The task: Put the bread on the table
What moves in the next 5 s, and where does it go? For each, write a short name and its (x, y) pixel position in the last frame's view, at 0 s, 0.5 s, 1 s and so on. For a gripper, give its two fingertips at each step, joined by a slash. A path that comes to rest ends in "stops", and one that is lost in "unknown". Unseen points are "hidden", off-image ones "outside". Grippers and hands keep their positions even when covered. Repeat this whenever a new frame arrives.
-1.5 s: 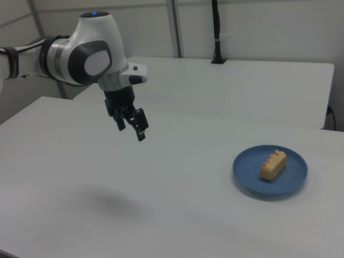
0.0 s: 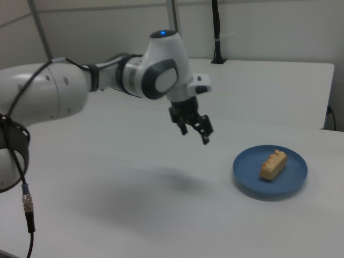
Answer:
golden bread loaf: (274, 165) (274, 165) (274, 165) (275, 165) (276, 165) (269, 154) (256, 136) (216, 124) (142, 120) (88, 123) (58, 127)
gripper: (207, 143)/(187, 135) (246, 153)/(225, 144) (268, 157)/(247, 148) (279, 165)/(258, 157) (285, 168)/(267, 161) (280, 163)/(275, 162) (277, 136)/(275, 135) (218, 123)/(216, 122) (145, 120)/(143, 119) (85, 122)/(84, 121) (56, 122)/(55, 121)

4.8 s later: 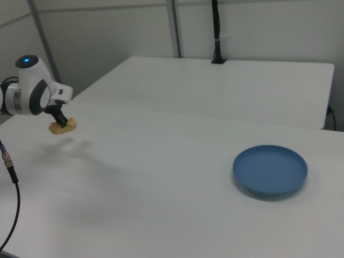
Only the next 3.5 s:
golden bread loaf: (63, 126) (52, 128) (47, 130) (51, 132) (54, 132) (58, 131) stops
gripper: (64, 125)/(63, 124) (47, 122)/(47, 121) (47, 132)/(47, 131) (58, 138)/(54, 131) (66, 138)/(58, 126) (61, 132)/(48, 121) (93, 127)/(78, 120) (120, 129)/(102, 121)

